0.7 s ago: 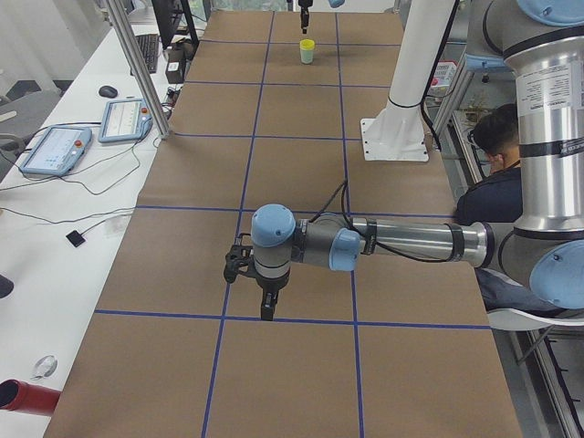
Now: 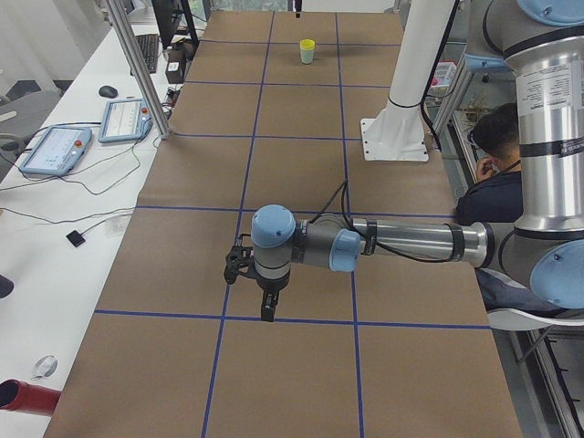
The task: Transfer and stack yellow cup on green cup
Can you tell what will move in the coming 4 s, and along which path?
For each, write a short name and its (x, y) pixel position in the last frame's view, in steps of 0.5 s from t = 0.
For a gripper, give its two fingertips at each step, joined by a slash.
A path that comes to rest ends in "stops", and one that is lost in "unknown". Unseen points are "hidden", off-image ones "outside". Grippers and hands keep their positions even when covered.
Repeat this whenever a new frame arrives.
robot's left gripper: (269, 316)/(276, 285) (270, 319)/(276, 287) (264, 319)/(271, 288) (260, 317)/(267, 286) (260, 318)/(267, 287) (260, 317)/(268, 286) stops
robot's right gripper: (299, 19)/(298, 11) (294, 7)/outside (297, 8)/outside stops

